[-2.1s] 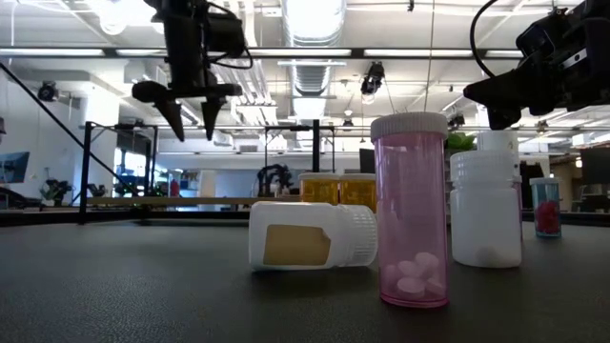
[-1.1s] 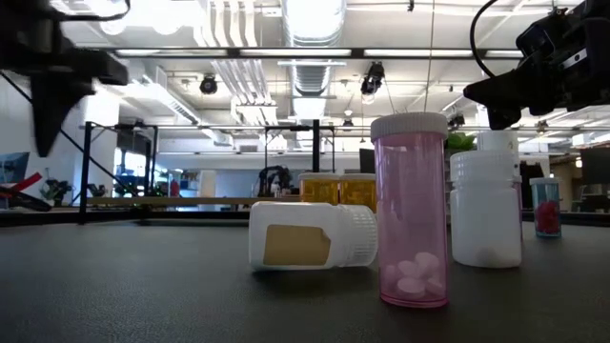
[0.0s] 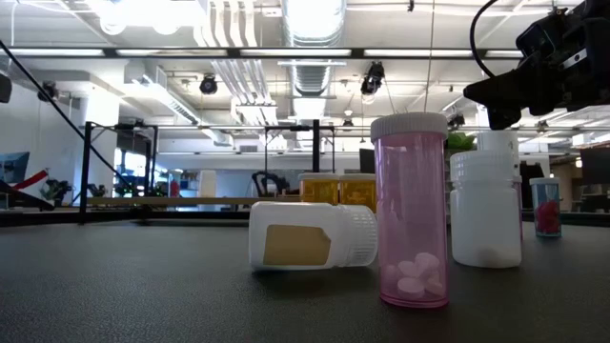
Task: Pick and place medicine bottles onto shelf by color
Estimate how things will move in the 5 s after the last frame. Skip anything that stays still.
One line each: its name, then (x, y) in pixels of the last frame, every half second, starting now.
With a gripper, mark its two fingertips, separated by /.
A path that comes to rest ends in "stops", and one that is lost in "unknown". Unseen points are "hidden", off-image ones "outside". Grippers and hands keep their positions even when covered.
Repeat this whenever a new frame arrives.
amber pill bottle: hidden hidden hidden hidden hidden (155, 158) (194, 163) (233, 168) (234, 174) (235, 178) (236, 180)
left gripper: outside outside outside outside outside (136, 150)/(171, 153) (179, 156)/(207, 159) (223, 162)/(243, 165) (225, 167)/(245, 170) (226, 172)/(246, 174) (226, 175)/(246, 177)

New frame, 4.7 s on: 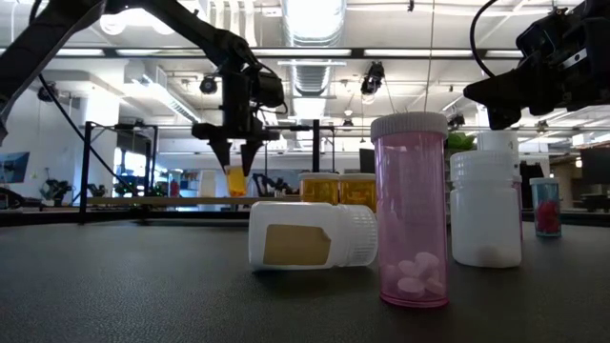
left gripper: (226, 174)/(246, 176) (227, 175)/(247, 178) (227, 176)/(248, 178) (226, 168)/(252, 170) (211, 143)/(239, 144) (183, 127)/(212, 126) (172, 132)/(198, 126) (181, 126)/(199, 116) (178, 115)/(189, 103) (177, 107)/(186, 94) (176, 115)/(189, 104)

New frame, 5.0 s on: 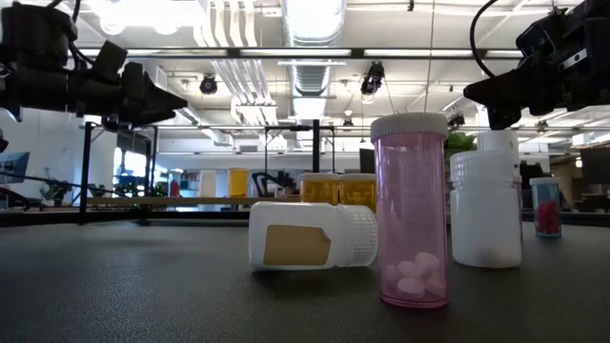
left gripper: (176, 115)/(189, 104) (178, 126)/(190, 117) (180, 136)/(192, 129) (177, 122)/(189, 113) (165, 87)/(175, 71) (148, 61)/(156, 39) (147, 59)/(156, 37) (150, 62)/(158, 40) (152, 65)/(160, 41) stops
right gripper: (463, 91)/(466, 94) (463, 70)/(464, 75) (463, 48)/(461, 55) (457, 46)/(454, 55) (435, 64)/(434, 71) (390, 92)/(392, 97) (351, 119)/(353, 128) (334, 125)/(337, 134) (322, 125)/(327, 133) (315, 128)/(324, 136) (333, 145)/(346, 152)

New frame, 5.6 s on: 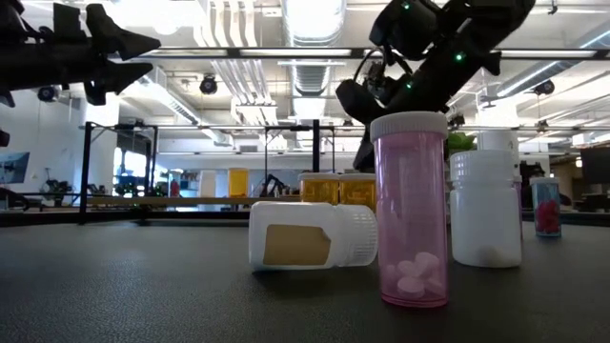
right gripper: (354, 166)/(372, 171) (358, 169)/(387, 174) (361, 173)/(402, 177) (386, 167)/(442, 169) (423, 160)/(501, 154) (448, 169)/(540, 166) (456, 189)/(553, 191) (465, 198)/(544, 201) (478, 199)/(527, 202) (483, 196)/(512, 198) (440, 163)/(465, 164)

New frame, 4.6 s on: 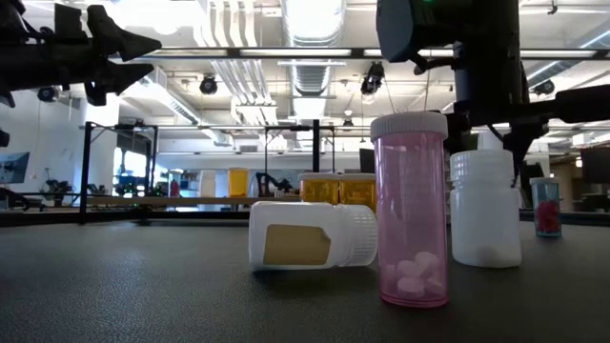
pink pill bottle: hidden hidden (404, 123) (312, 106) (276, 112) (273, 140) (276, 160) (264, 159) (260, 170) (262, 176) (266, 178)
right gripper: (483, 195)/(509, 197) (429, 155)/(454, 155) (390, 114)/(417, 113) (301, 98)/(319, 103) (269, 105)/(283, 107) (266, 133)/(280, 133) (268, 155)/(282, 154) (258, 155)/(270, 153) (254, 163)/(265, 160) (257, 170)/(268, 166) (260, 173)/(272, 168)

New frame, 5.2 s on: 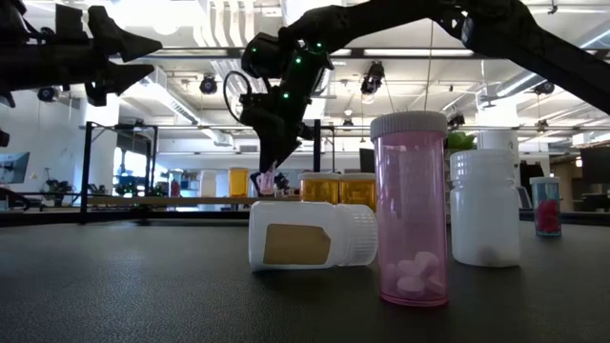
right gripper: (261, 173)/(274, 169) (261, 174)/(274, 169) (260, 174)/(274, 169) (259, 174)/(274, 170) (257, 171)/(274, 168) (271, 146)/(286, 145) (300, 122)/(313, 123) (320, 111)/(333, 113) (332, 107)/(346, 111) (356, 112)/(369, 118) (367, 116)/(379, 122)

